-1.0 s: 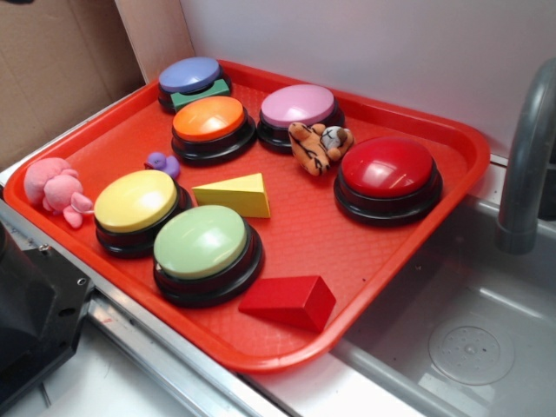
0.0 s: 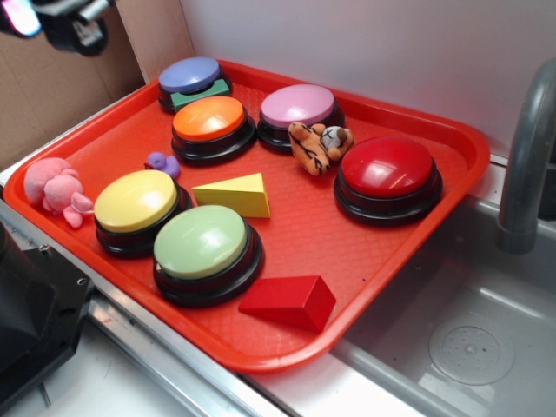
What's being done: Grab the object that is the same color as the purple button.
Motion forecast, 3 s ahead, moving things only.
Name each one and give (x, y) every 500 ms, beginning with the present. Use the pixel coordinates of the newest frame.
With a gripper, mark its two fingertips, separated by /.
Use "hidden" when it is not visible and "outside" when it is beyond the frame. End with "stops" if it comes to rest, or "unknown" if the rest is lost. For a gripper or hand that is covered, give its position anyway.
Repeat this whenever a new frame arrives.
purple rubber duck: (162, 166) (162, 166) (162, 166) (162, 166) (160, 167) (152, 169) (149, 169)
robot's right gripper: (35, 34)/(89, 46) (86, 89)/(141, 95) (109, 127)/(164, 135) (125, 148)/(179, 156) (130, 168)/(183, 176) (143, 171)/(183, 177) (130, 152)/(165, 158)

